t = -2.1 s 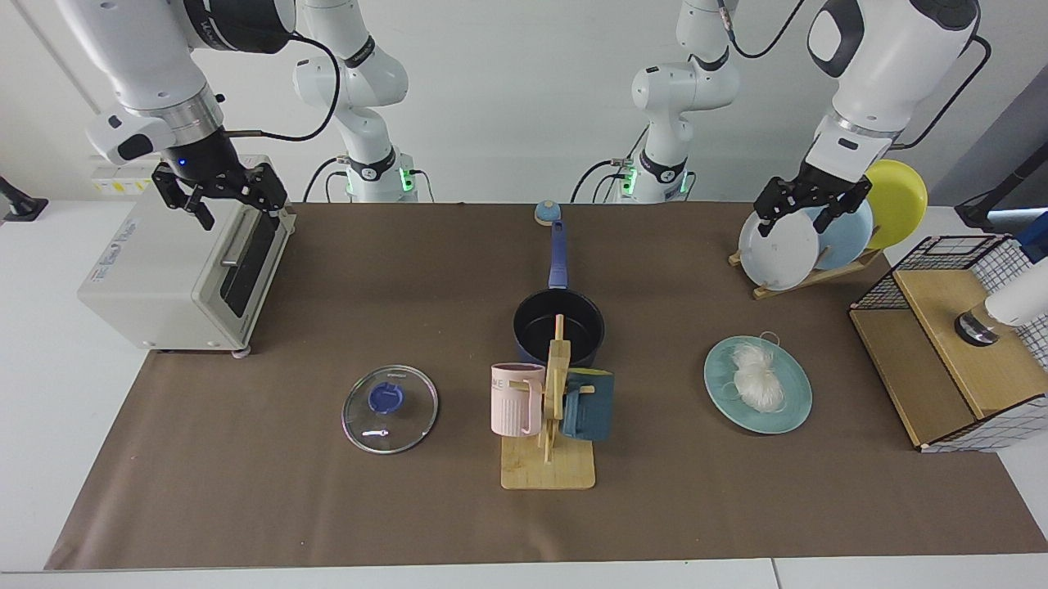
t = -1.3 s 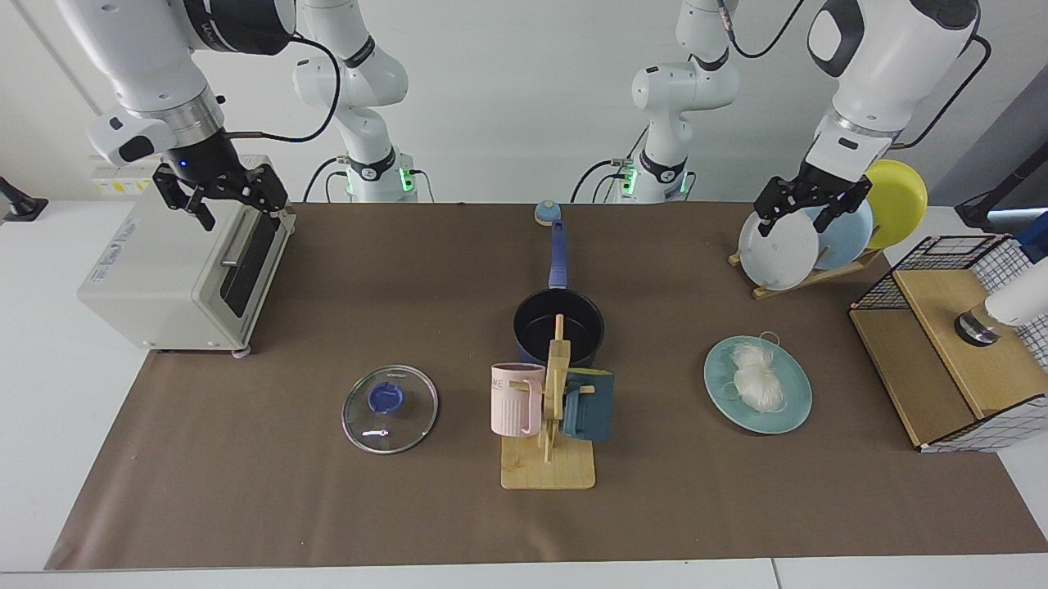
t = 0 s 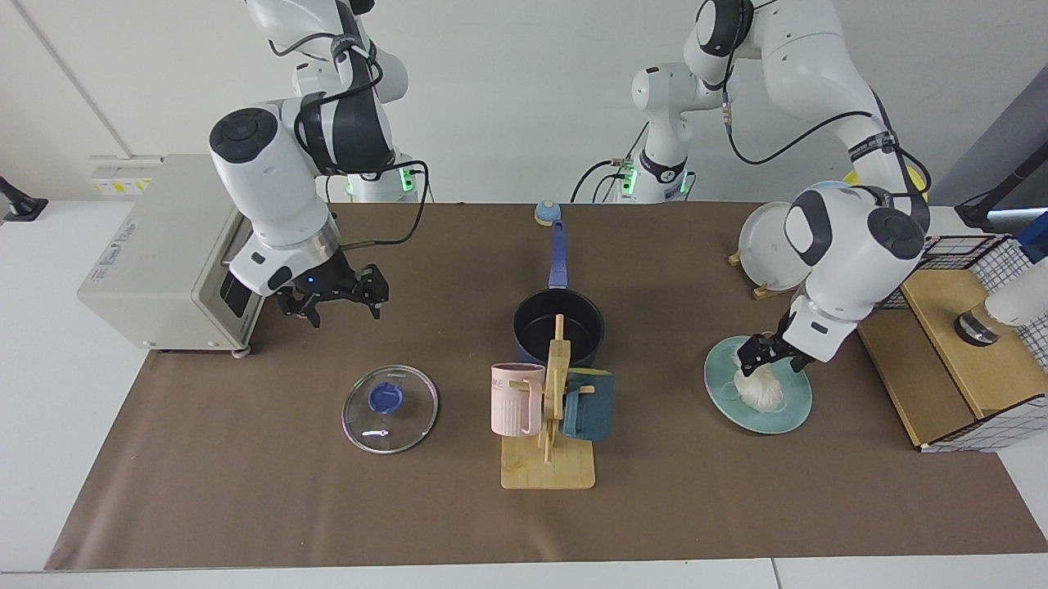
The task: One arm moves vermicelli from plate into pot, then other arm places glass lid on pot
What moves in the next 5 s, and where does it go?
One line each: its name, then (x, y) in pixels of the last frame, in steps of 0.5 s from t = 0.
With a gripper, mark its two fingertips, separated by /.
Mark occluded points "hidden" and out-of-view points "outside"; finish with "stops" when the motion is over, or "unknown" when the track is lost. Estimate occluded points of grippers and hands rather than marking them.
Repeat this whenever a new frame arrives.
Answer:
white vermicelli bundle: (757, 378) (757, 378) (757, 378) (757, 378) (757, 366) (717, 312) (605, 298) (573, 322) (557, 337) stops
glass lid with blue knob: (390, 409) (390, 409) (390, 409) (390, 409) (390, 409) (391, 409) (383, 404) (370, 380) (362, 348) (365, 327) (392, 321)
robot's left gripper: (747, 372)/(793, 368) (741, 387)/(787, 384) (733, 387)/(778, 385) (739, 389)/(764, 388) (746, 381)/(766, 377) (696, 321)/(717, 316) (589, 304)/(610, 301) (554, 325)/(573, 323) (542, 338)/(561, 336) (544, 343)/(563, 341) (562, 334)/(607, 326)
robot's right gripper: (322, 324)/(377, 317) (357, 378)/(408, 372) (357, 399)/(406, 394) (362, 407)/(411, 404) (366, 408)/(412, 407) (378, 411)/(407, 410) (373, 406)/(397, 405) (358, 382)/(383, 381) (351, 348)/(376, 347) (356, 329)/(380, 327) (381, 323)/(405, 322)

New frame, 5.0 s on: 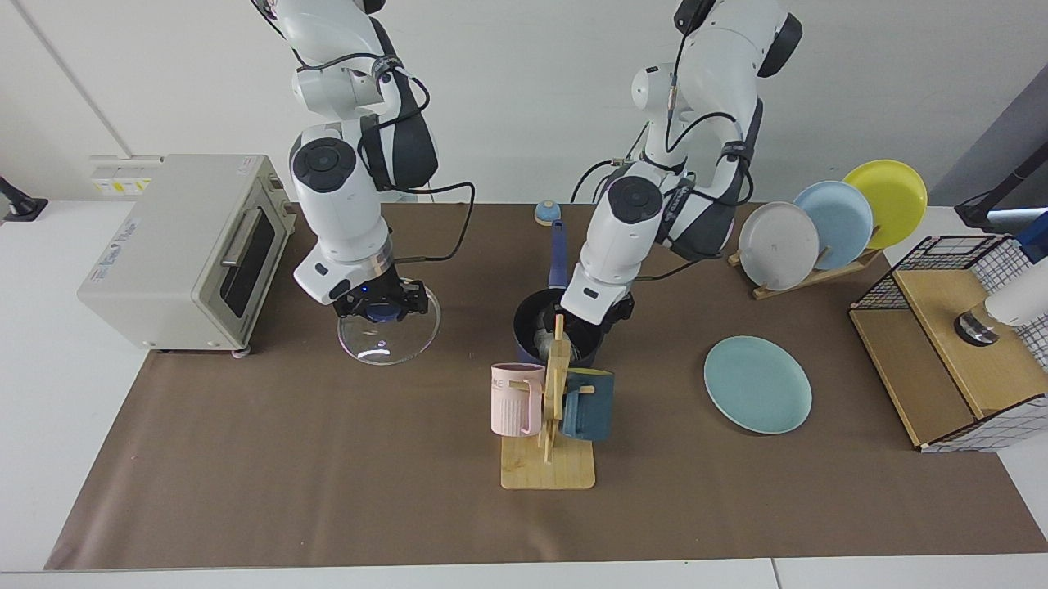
glass lid with blue knob: (388, 322) (457, 299) (526, 287) (557, 314) (559, 323) stops
robot's left gripper: (560, 336)/(604, 329) (638, 280)/(687, 275) (753, 239)/(805, 238) (768, 239)/(821, 239) stops
robot's right gripper: (379, 324)/(403, 323) (448, 300)/(470, 301) (518, 283)/(540, 286) (545, 313)/(566, 318) (549, 322)/(570, 326) (550, 326)/(571, 330) (544, 323)/(578, 330) (533, 307)/(582, 315) (427, 295)/(483, 296) (286, 316)/(346, 318) (223, 254)/(286, 256)

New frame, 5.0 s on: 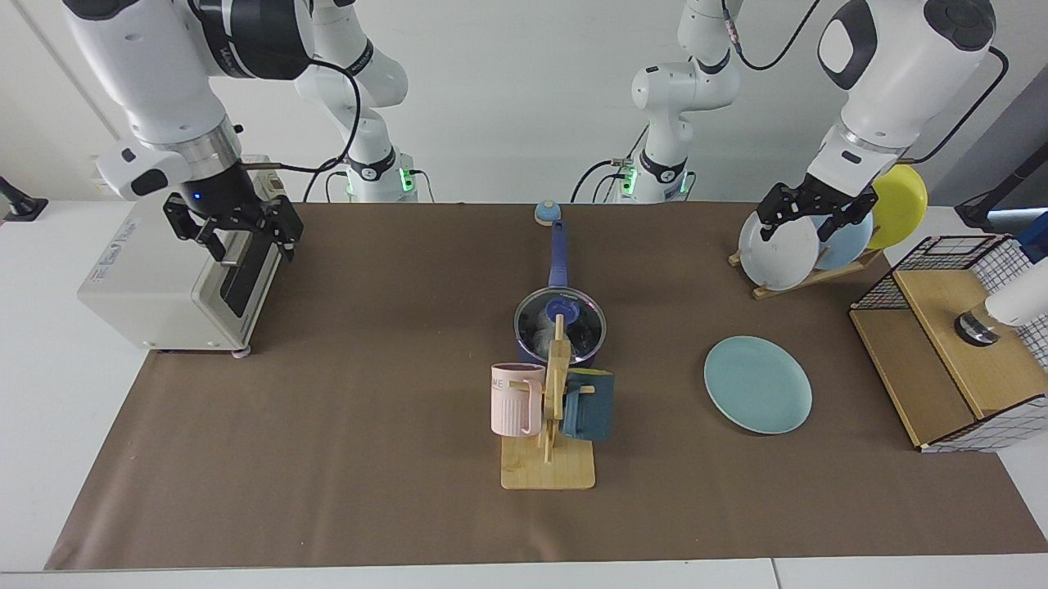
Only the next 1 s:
robot's right gripper: (225, 258)/(289, 259) (218, 209)/(279, 212) (205, 202)/(262, 206)

